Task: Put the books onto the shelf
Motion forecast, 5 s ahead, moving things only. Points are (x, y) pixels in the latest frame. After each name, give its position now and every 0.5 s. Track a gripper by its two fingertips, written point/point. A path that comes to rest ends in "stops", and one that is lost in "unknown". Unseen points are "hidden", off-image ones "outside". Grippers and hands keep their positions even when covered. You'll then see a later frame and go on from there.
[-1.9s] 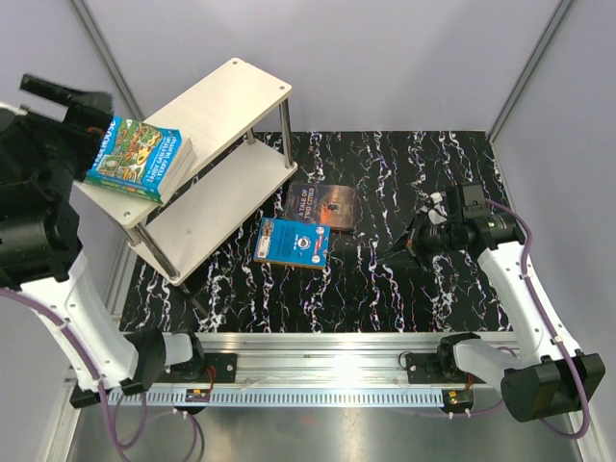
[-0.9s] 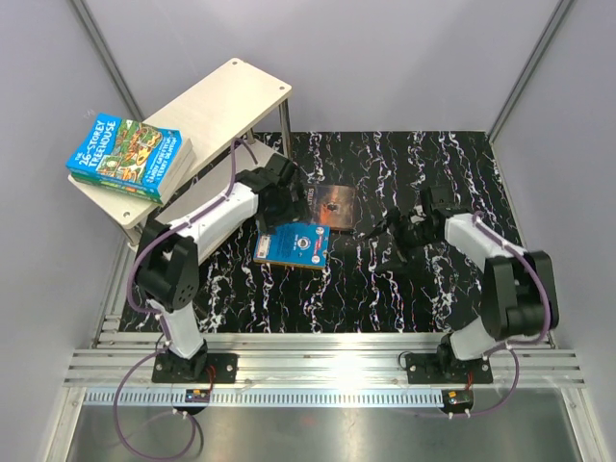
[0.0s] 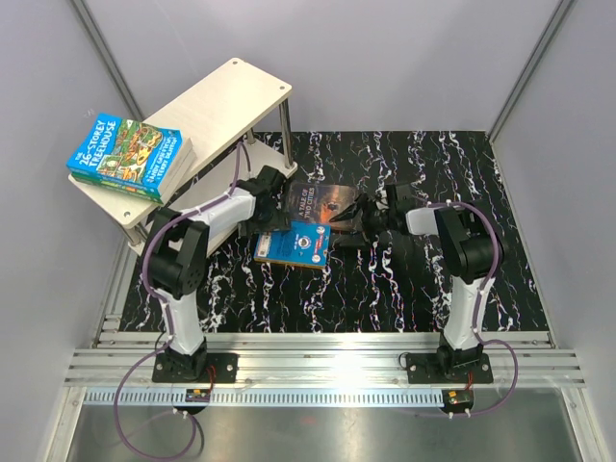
blue paperback with yellow spine: (293, 243) (302, 243) (313, 250) (316, 261) (313, 255) (324, 254) (332, 252) (340, 249) (343, 248) (339, 241) (332, 218)
robot's left gripper: (253, 236)/(283, 233) (273, 233)/(303, 230) (285, 237)/(314, 236) (289, 241)/(320, 238) (278, 241)/(311, 231) (284, 252)/(314, 235) (307, 277)/(335, 257) (309, 259)/(334, 239) (322, 236)/(324, 235) (322, 220)/(325, 219) (310, 198)/(313, 197)
robot's right gripper: (332, 222)/(342, 244) (333, 234)/(338, 243) (341, 243)/(345, 249) (347, 261)/(347, 261) (347, 253)/(347, 253) (352, 253)/(352, 253) (357, 246)/(357, 246) (361, 250)/(361, 250) (365, 256)/(365, 256) (357, 244)/(359, 280) (353, 238)/(364, 271)

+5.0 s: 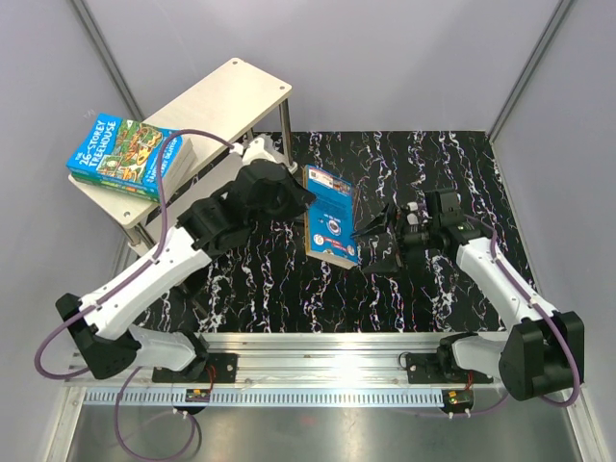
blue paperback with yellow spine: (331, 217) (342, 221) (344, 213) (340, 208) (333, 206) (313, 219) hidden hidden (190, 241) (201, 244) (229, 245)
robot's left gripper: (309, 197)/(312, 196) (315, 204)/(318, 202) (317, 195)/(319, 193) (313, 190)/(315, 188) (309, 184)/(311, 182) (278, 230)/(305, 222) (274, 197)/(313, 188) (238, 179)/(283, 175) (230, 178)/(274, 174) (239, 179)/(281, 176) (248, 177)/(290, 174)
robot's right gripper: (353, 237)/(364, 269) (355, 212)/(353, 238) (356, 210)/(354, 242) (355, 210)/(353, 240) (351, 198)/(350, 205) (333, 202)/(335, 207) (257, 215)/(260, 219) (211, 213)/(214, 217) (200, 236)/(204, 240) (192, 222)/(209, 238) (236, 223)/(260, 235)

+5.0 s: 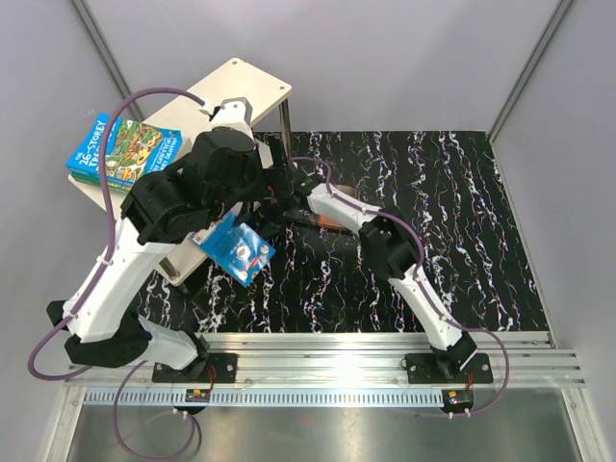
blue paperback with yellow spine: (231, 245) (234, 280) (235, 295) (235, 295) (235, 295) (238, 291) (293, 267) (327, 264) (329, 264) (331, 263) (325, 261)
robot's left gripper: (248, 176)/(290, 173) (236, 189)/(277, 183) (236, 215)/(276, 208) (242, 312)/(279, 306) (230, 338)/(257, 316) (219, 319)/(244, 296) (265, 276)/(294, 265) (296, 271)/(328, 270) (283, 275)/(316, 273) (284, 293)/(315, 292) (286, 295)/(317, 296)
robot's right gripper: (236, 225)/(260, 237) (247, 268)/(250, 270) (244, 275)/(260, 283) (291, 273)/(308, 282) (279, 260)/(297, 270) (301, 282)/(320, 291) (311, 286)/(331, 293) (354, 241)/(373, 251) (350, 248)/(368, 259) (343, 253)/(360, 265) (333, 255)/(343, 259)

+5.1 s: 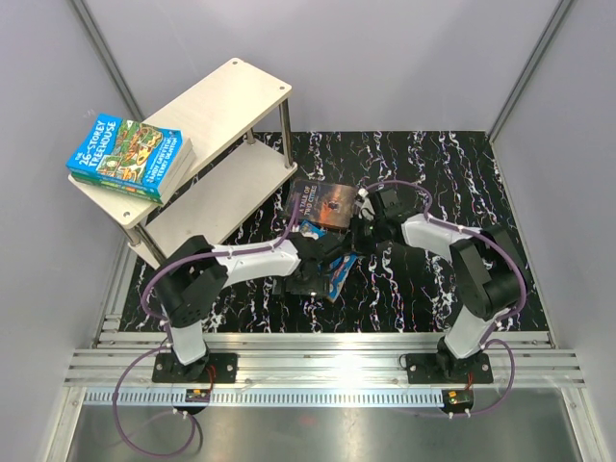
blue paperback with yellow spine: (323, 261) (315, 250) (308, 228) (312, 223) (316, 223) (317, 228) (314, 240) (312, 247) (306, 223) (280, 200) (265, 174)
robot's left gripper: (286, 295)/(317, 296) (274, 289)/(308, 289) (270, 294)/(301, 284) (268, 268)/(296, 254) (280, 256)/(309, 240) (300, 218)/(310, 211) (307, 226)/(312, 223) (304, 232)/(307, 229) (294, 217)/(296, 214) (271, 194)/(273, 191) (252, 172)/(254, 167)
robot's right gripper: (337, 257)/(339, 258) (323, 245)/(324, 247) (325, 227)/(326, 230) (339, 232)/(340, 236) (338, 223)/(339, 228) (338, 223)/(337, 228) (335, 222)/(344, 249) (343, 233)/(356, 258) stops

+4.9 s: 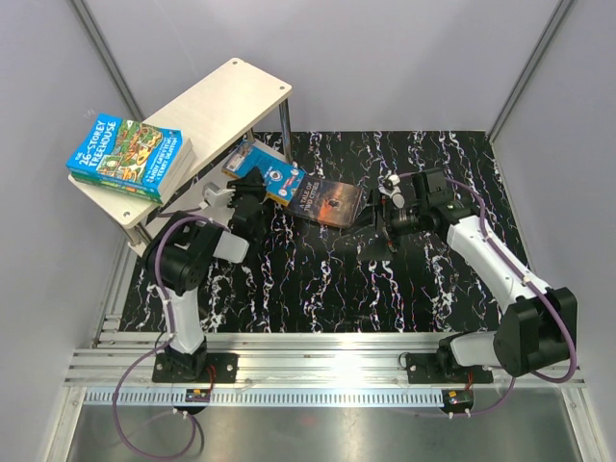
blue paperback with yellow spine: (265, 172) (265, 185) (263, 186) (263, 187) (260, 184) (259, 185) (263, 191) (257, 205) (249, 221) (260, 222) (274, 214)
robot's left gripper: (254, 171)/(255, 167) (235, 177)/(238, 162) (229, 163)/(229, 162) (228, 160)/(229, 160) (238, 151)/(238, 150) (242, 154)/(242, 153) (244, 154)/(244, 154) (249, 165)/(249, 164) (251, 164)/(251, 164) (266, 152)/(267, 152) (294, 164)/(297, 160)
robot's right gripper: (343, 235)/(358, 257) (341, 234)/(356, 255) (331, 223)/(345, 245) (282, 205)/(295, 222) (270, 206)/(280, 219) (292, 181)/(296, 189) (294, 170)/(297, 179) (286, 193)/(289, 199) (279, 205)/(281, 211) (295, 205)/(298, 210) (304, 195)/(307, 201)

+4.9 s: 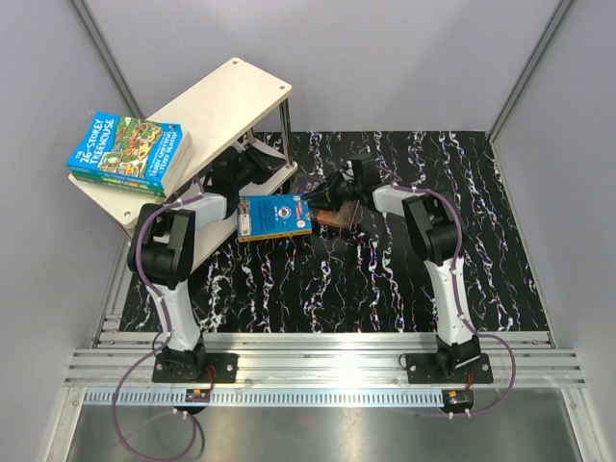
blue paperback with yellow spine: (274, 217) (275, 208) (275, 200) (271, 191) (259, 181) (251, 173) (246, 173) (259, 181) (263, 179) (260, 179) (258, 181)
robot's left gripper: (283, 161)/(285, 159) (310, 177)/(315, 172) (315, 187)/(321, 181) (282, 194)/(288, 192) (257, 220)/(266, 217) (246, 230)/(255, 228) (248, 229)/(258, 227) (253, 221)/(263, 218) (275, 212)/(286, 208) (293, 229)/(304, 228) (284, 201)/(297, 203)
robot's right gripper: (304, 198)/(306, 203) (308, 197)/(309, 203) (307, 188)/(308, 194) (309, 176)/(311, 181) (288, 164)/(290, 170) (286, 168)/(287, 174) (275, 162)/(280, 182) (298, 194)/(307, 216) (330, 190)/(342, 211) (355, 203)/(368, 224) (361, 210)/(374, 226)

